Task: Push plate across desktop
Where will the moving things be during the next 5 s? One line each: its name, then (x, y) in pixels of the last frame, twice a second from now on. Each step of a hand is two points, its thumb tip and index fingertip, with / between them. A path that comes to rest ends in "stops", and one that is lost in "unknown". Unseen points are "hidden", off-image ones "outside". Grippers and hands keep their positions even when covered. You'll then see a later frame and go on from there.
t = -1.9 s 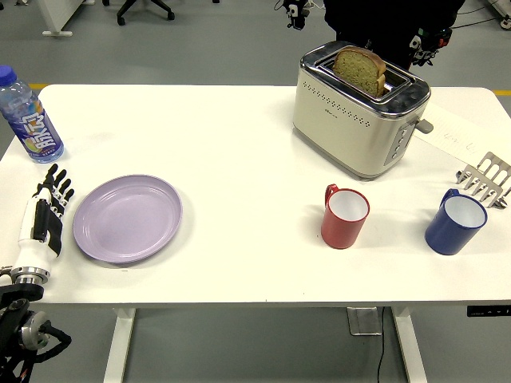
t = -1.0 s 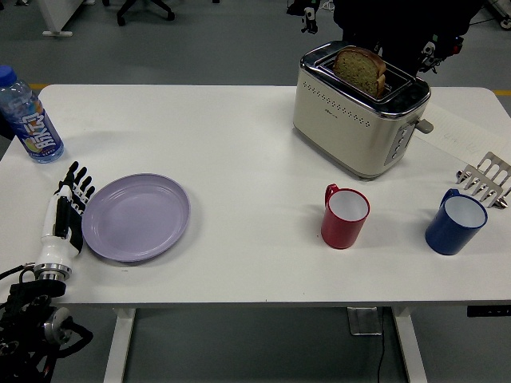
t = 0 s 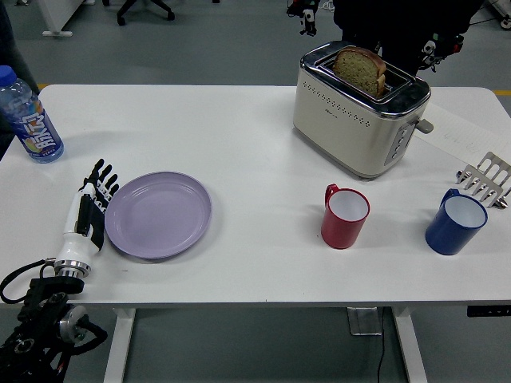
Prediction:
purple plate: (158, 215) (164, 215) (169, 214) (175, 214) (183, 215) (196, 218) (213, 224) (229, 230) (240, 236) (248, 240) (253, 244)
black and white robot hand: (94, 172)/(102, 160) (101, 172)/(109, 160) (107, 168)/(116, 157) (116, 171)/(124, 159) (126, 172)/(134, 160) (142, 176)/(151, 164) (161, 180)/(172, 168) (177, 183)/(189, 170) (190, 185)/(202, 172) (197, 186)/(210, 173) (192, 182)/(205, 169)

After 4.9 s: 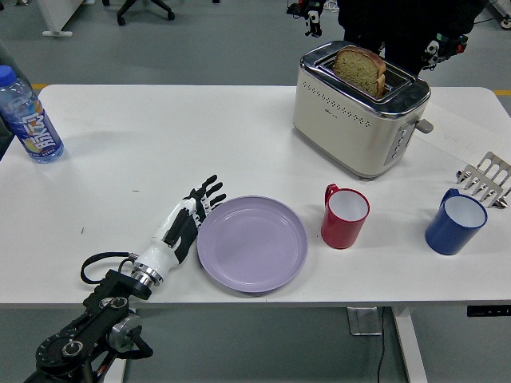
black and white robot hand: (202, 189)/(216, 176) (152, 156)/(163, 140) (54, 128)/(73, 115) (11, 132)/(37, 124) (11, 148)/(38, 143) (34, 154)/(59, 149) (34, 154)/(61, 150) (14, 150)/(44, 147) (2, 148)/(32, 144) (5, 156)/(35, 153) (4, 160)/(33, 157)

